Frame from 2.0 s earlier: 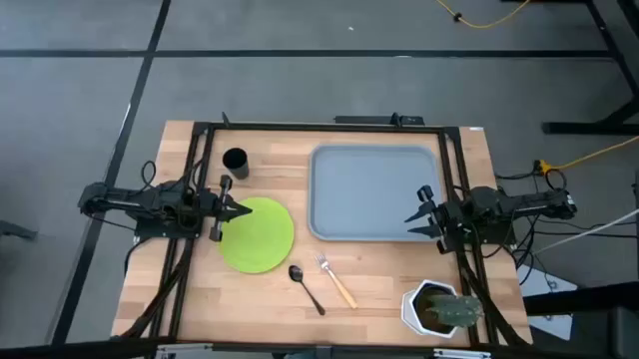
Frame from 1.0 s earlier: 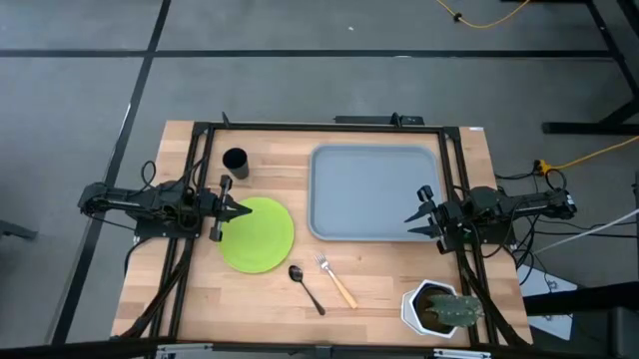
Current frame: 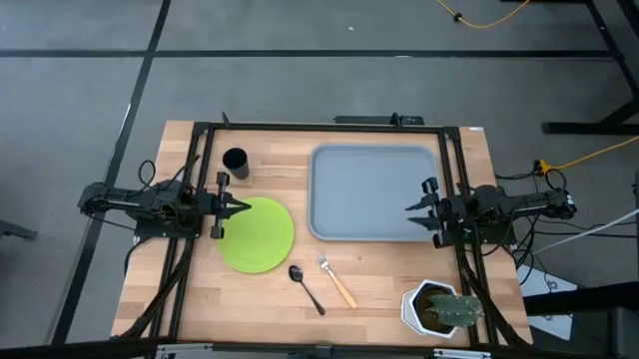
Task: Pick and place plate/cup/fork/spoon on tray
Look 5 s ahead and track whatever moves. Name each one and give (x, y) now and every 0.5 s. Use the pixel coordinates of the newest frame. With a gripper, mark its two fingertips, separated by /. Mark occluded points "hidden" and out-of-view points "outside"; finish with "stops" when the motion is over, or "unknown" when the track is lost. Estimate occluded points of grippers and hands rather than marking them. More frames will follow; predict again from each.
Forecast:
robot's left gripper: (251, 206)/(251, 206) (230, 165)/(230, 165) (243, 146)/(243, 146) (254, 160)/(254, 160) (246, 156)/(249, 160) (233, 149)/(237, 152) (241, 155)/(244, 158) (242, 156)/(245, 159) (242, 156)/(246, 159) (242, 160)/(245, 163) (242, 162)/(245, 165)
robot's right gripper: (409, 217)/(407, 208) (425, 197)/(425, 188) stops

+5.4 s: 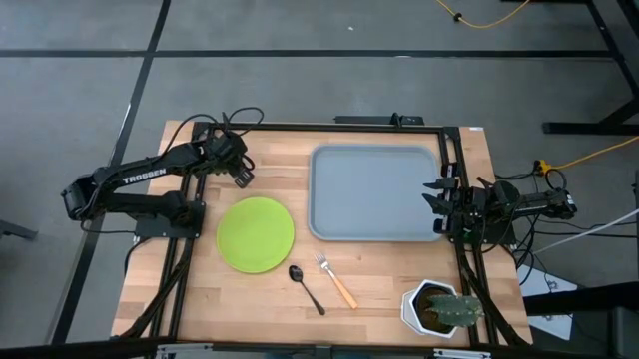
black cup: (236, 164) (235, 164) (235, 164) (235, 164) (236, 163) (273, 142) (304, 137) (316, 154) (328, 170) (331, 177) (335, 181)
robot's left gripper: (239, 158)/(242, 162) (236, 161)/(240, 164) (234, 161)/(238, 165) (233, 159)/(237, 163) (234, 163)/(236, 165) (269, 144)/(269, 144) (323, 135)/(323, 135) (332, 155)/(332, 155) (331, 165)/(331, 167) (331, 165)/(331, 167) (320, 152)/(320, 154)

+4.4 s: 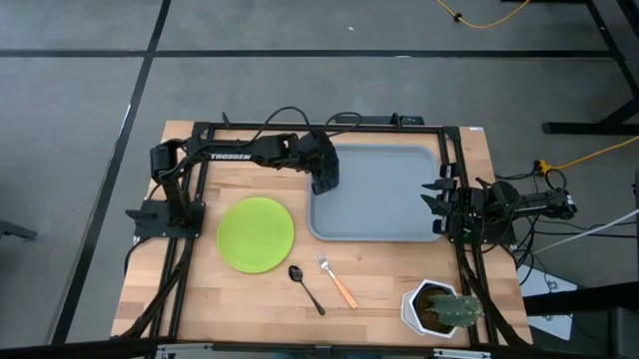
black cup: (330, 176) (335, 181) (335, 181) (337, 178) (337, 171) (336, 165) (336, 165) (336, 165) (336, 165) (336, 164) (331, 162)
robot's left gripper: (331, 165)/(331, 167) (327, 157)/(327, 159) (314, 194)/(314, 196) (338, 198)/(339, 200) (336, 184)/(336, 185) (334, 184)/(334, 186) (363, 171)/(363, 172) (368, 145)/(368, 147) (370, 154)/(370, 156) (359, 160)/(359, 162) (353, 158)/(353, 160)

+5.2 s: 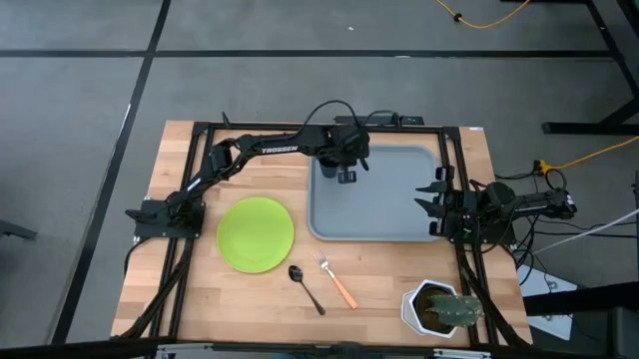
robot's left gripper: (355, 155)/(356, 157) (342, 173)/(342, 175) (280, 204)/(280, 206) (242, 212)/(243, 214) (239, 222)/(240, 224) (240, 208)/(244, 215) (248, 185)/(251, 191) (249, 189)/(252, 194) (252, 196)/(254, 201) (252, 203)/(254, 209) (254, 209)/(254, 210)

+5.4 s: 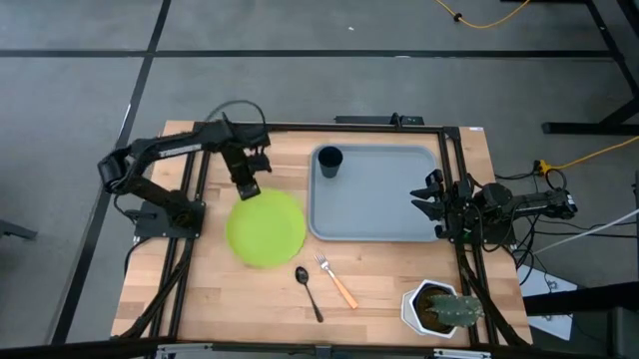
green plate: (266, 227) (335, 191) (370, 176) (393, 182) (392, 187) (389, 188) (388, 189) (385, 193) (380, 197) stops
robot's left gripper: (253, 196)/(253, 196) (303, 164)/(303, 165) (339, 153)/(339, 153) (368, 156)/(368, 156) (370, 159)/(370, 159) (367, 163)/(367, 163) (366, 163)/(366, 164) stops
robot's right gripper: (413, 201)/(411, 193) (413, 201)/(411, 193) (445, 207)/(441, 198) (444, 208)/(441, 199) (443, 209)/(439, 199) (439, 210)/(436, 201) stops

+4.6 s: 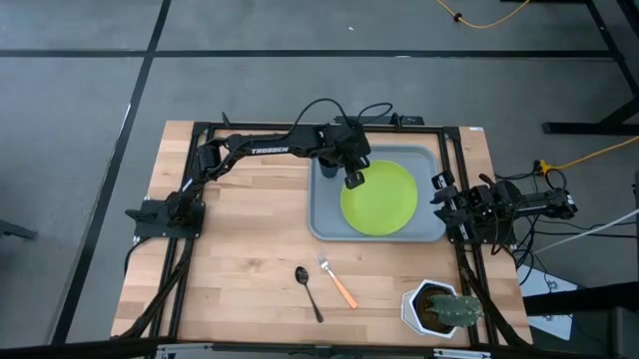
robot's left gripper: (365, 165)/(365, 167) (363, 164)/(364, 165) (364, 159)/(365, 164) (366, 179)/(367, 184) (316, 210)/(316, 215) (291, 233)/(290, 238) (263, 225)/(263, 230) (256, 218)/(256, 223) (252, 205)/(252, 210) (254, 207)/(253, 213) (254, 212)/(253, 218)
robot's right gripper: (436, 212)/(432, 202) (436, 212)/(432, 202) (436, 212)/(432, 202) (436, 212)/(432, 202) (434, 212)/(430, 203) (434, 212)/(430, 203) (432, 204)/(429, 195) (432, 203)/(429, 194) (432, 203)/(429, 194) (431, 204)/(429, 194) (442, 192)/(440, 183)

